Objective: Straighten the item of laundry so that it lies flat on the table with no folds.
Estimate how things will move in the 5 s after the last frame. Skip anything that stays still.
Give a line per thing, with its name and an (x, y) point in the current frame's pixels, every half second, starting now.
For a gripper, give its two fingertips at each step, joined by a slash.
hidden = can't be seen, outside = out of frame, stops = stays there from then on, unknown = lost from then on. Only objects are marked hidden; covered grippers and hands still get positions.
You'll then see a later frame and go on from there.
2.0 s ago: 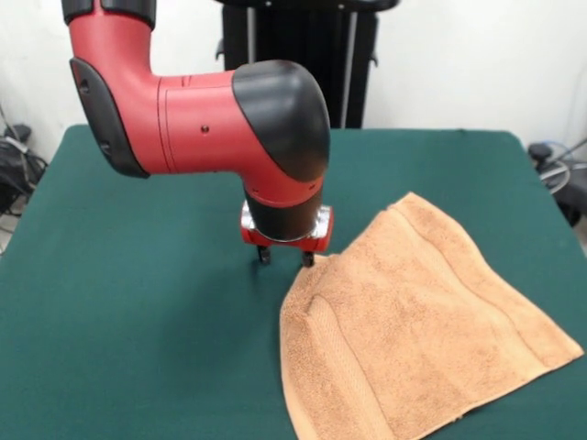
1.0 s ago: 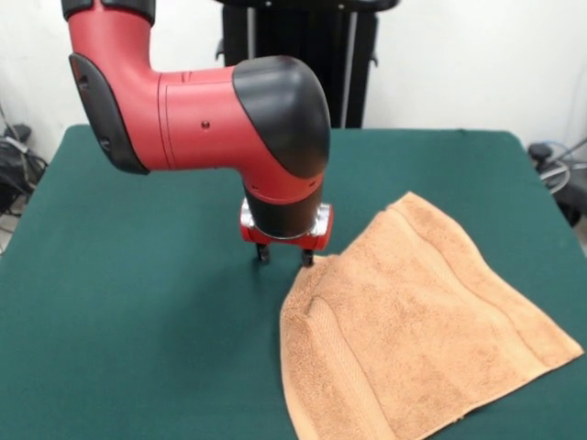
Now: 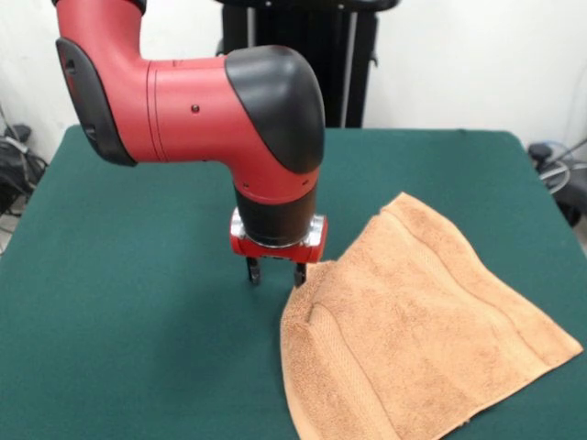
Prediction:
orange towel: (412, 337) (412, 337) (412, 337) (412, 337) (412, 337) (412, 337) (412, 337) (415, 340) (422, 346) (428, 350) (429, 351)
gripper: (298, 284)/(265, 281) (297, 291)/(264, 287) (297, 291)/(264, 287) (298, 291)/(265, 288) (298, 292)/(265, 287) (298, 292)/(265, 287) (300, 291)/(268, 286) (307, 295)/(274, 290) (332, 314)/(297, 309) (335, 323)/(308, 318) (335, 325)/(335, 325)

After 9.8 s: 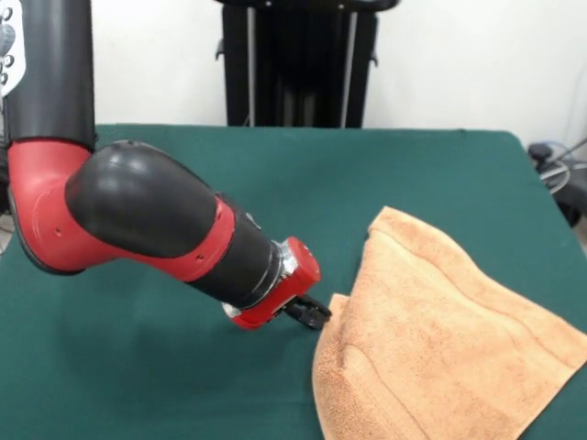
gripper: (326, 321)/(326, 321) (325, 321)/(325, 321) (333, 322)/(333, 322) (305, 290)/(305, 290) (232, 281)/(232, 281) (225, 280)/(225, 280) (260, 283)/(260, 283) (298, 274)/(298, 274) (312, 281)/(312, 281) (327, 299)/(327, 299) (367, 309)/(367, 309)

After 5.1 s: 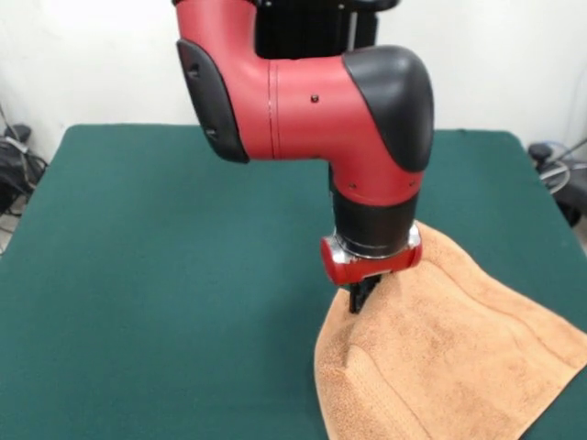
orange towel: (434, 356) (434, 357) (434, 357) (434, 357) (434, 357) (433, 357) (431, 357) (431, 356) (429, 355) (425, 355) (415, 353)
gripper: (367, 312)/(367, 312) (367, 317)/(367, 317) (366, 318)/(366, 318) (365, 318)/(365, 318) (365, 318)/(365, 318) (363, 317)/(363, 317) (357, 316)/(357, 316) (357, 316)/(357, 316) (345, 315)/(345, 315) (319, 314)/(319, 314) (291, 313)/(291, 313)

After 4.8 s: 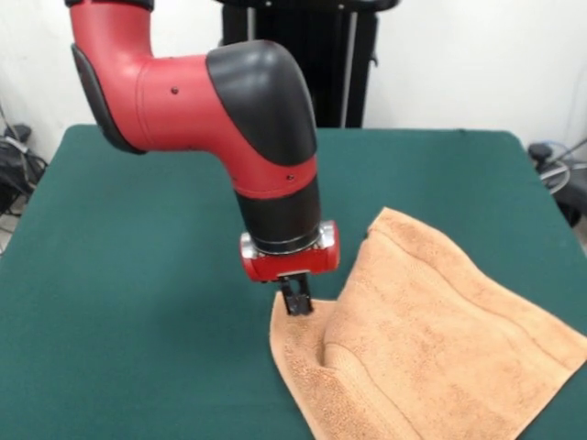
orange towel: (420, 354) (409, 353) (397, 352) (388, 351) (382, 350) (375, 347) (365, 343) (352, 338) stops
gripper: (304, 313)/(304, 313) (278, 313)/(278, 313) (255, 312)/(255, 312) (247, 312)/(247, 312) (239, 310)/(239, 310) (233, 306)/(233, 306) (219, 293)/(219, 293) (176, 266)/(176, 266) (124, 236)/(124, 236) (109, 228)/(109, 228) (190, 263)/(190, 263)

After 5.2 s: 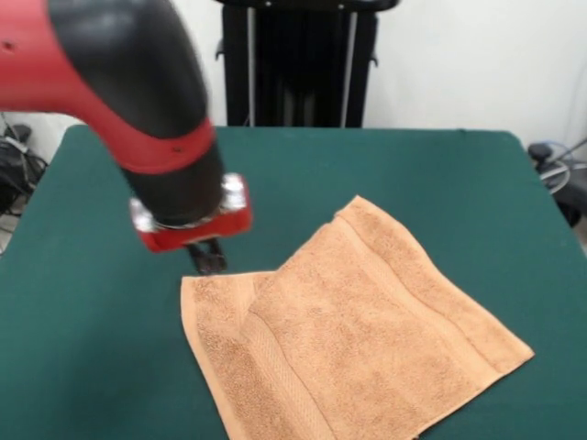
gripper: (211, 269)/(211, 269) (277, 288)/(277, 288) (264, 301)/(264, 301) (271, 292)/(271, 292) (261, 273)/(261, 273) (261, 259)/(261, 259) (288, 257)/(288, 257) (319, 259)/(319, 259) (281, 258)/(281, 258) (236, 282)/(236, 282) (253, 294)/(253, 294)

